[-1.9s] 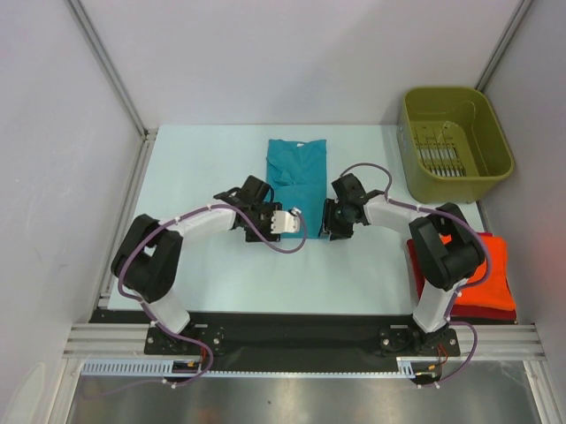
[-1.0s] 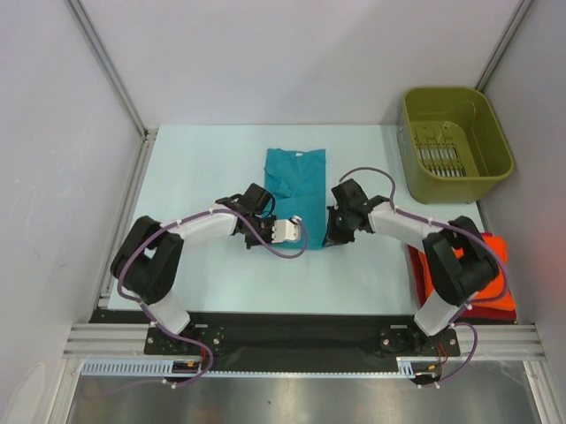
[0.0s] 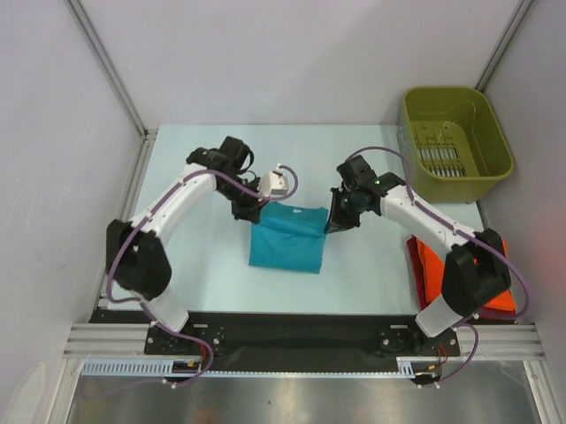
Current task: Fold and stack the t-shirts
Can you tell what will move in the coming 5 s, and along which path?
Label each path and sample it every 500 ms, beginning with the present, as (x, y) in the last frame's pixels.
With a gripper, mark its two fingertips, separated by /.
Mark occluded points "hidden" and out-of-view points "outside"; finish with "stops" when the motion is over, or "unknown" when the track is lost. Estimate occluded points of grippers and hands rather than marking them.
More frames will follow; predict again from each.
teal t-shirt: (288, 238) (289, 233) (290, 229) (290, 228) (290, 226) (290, 227) (289, 229) (288, 229) (286, 228) (294, 231) (338, 248)
robot's left gripper: (258, 222)/(258, 222) (266, 200)/(266, 200) (261, 178)/(266, 186) (273, 194)/(276, 197) (271, 189)/(276, 193) (267, 195)/(269, 198) (270, 244)/(272, 246) (255, 237)/(263, 244) (241, 217)/(252, 226) (241, 219)/(252, 227) (242, 211)/(253, 220)
robot's right gripper: (327, 231)/(327, 231) (328, 213)/(328, 213) (336, 201)/(348, 204) (313, 207)/(316, 208) (318, 201)/(323, 202) (305, 217)/(309, 217) (306, 253)/(308, 253) (323, 250)/(333, 253) (306, 230)/(324, 238) (318, 233)/(318, 233) (360, 244)/(360, 244)

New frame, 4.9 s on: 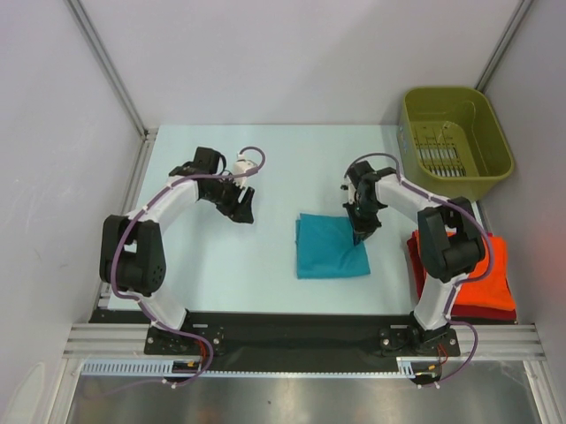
teal t-shirt: (331, 246) (383, 261) (424, 266) (440, 256) (453, 255) (462, 256) (463, 257) (465, 257) (457, 257) stops
robot's left gripper: (242, 212)/(253, 221) (236, 193)/(248, 202) (233, 185)/(245, 194) (232, 184)/(244, 193) (232, 183)/(244, 192) (232, 182)/(244, 192) (232, 181)/(244, 190) (232, 180)/(244, 190) (232, 181)/(244, 190) (225, 177)/(241, 190) (184, 182)/(209, 197)
robot's right gripper: (357, 242)/(357, 242) (405, 252)/(405, 252) (445, 246)/(445, 246) (464, 232)/(464, 232) (486, 243)/(486, 243) (493, 248)/(493, 248) (491, 258)/(491, 258) (493, 251)/(494, 250) (488, 248)/(521, 235) (457, 183)/(496, 190) (423, 156)/(457, 162)

